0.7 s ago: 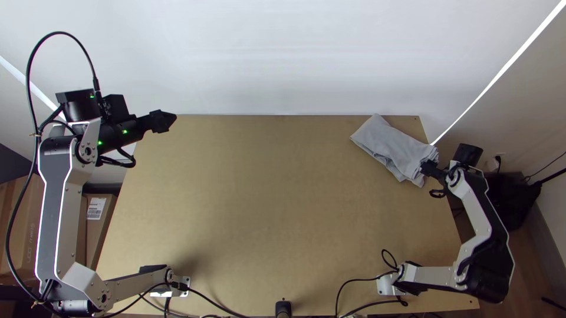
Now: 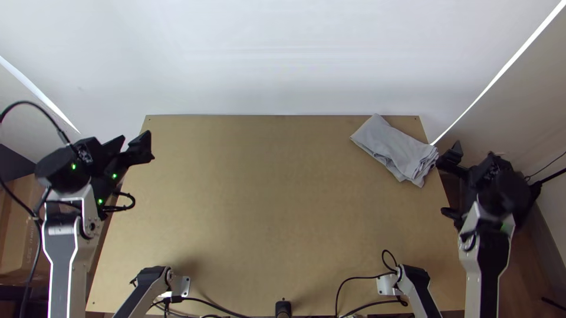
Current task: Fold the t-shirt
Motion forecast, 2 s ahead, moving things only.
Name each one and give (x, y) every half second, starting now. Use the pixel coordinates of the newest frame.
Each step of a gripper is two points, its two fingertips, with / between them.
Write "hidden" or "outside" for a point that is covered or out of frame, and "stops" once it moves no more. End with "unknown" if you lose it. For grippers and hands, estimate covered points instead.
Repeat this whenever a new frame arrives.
robot's left gripper: (128, 136)/(157, 132) (143, 163)/(170, 160) (160, 185)/(186, 185) (163, 193)/(188, 193) (163, 193)/(187, 193)
robot's right gripper: (456, 137)/(491, 150) (431, 171)/(468, 171) (386, 186)/(416, 181) (365, 196)/(392, 190) (365, 196)/(392, 190)

